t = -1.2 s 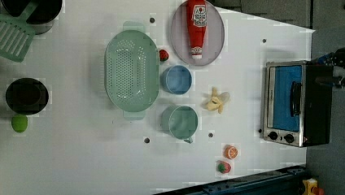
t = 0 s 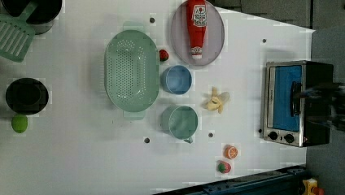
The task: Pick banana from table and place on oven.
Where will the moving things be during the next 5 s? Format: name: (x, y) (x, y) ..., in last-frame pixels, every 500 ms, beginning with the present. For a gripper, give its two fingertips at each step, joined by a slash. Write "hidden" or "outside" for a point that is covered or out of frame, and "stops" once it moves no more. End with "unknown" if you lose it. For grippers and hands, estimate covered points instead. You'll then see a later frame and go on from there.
peeled toy banana: (217, 101) (217, 101) (217, 101) (217, 101) (218, 100) (227, 96) (269, 89) (325, 88) (340, 92) (335, 104) (335, 103)
black robot gripper: (293, 96)/(306, 120) (244, 103)/(258, 121) (234, 91)/(245, 108) (211, 101)/(224, 115) (209, 103)/(218, 113) (217, 101)/(224, 107) (255, 96)/(264, 104) (311, 96)/(321, 105) (332, 97)/(341, 106) (327, 108)/(335, 115) (328, 107)/(336, 116)

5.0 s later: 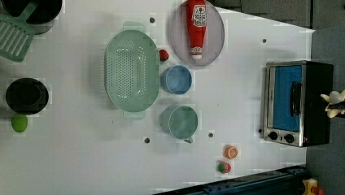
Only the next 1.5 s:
peeled toy banana: (335, 103) (331, 104) (327, 104) (326, 104)

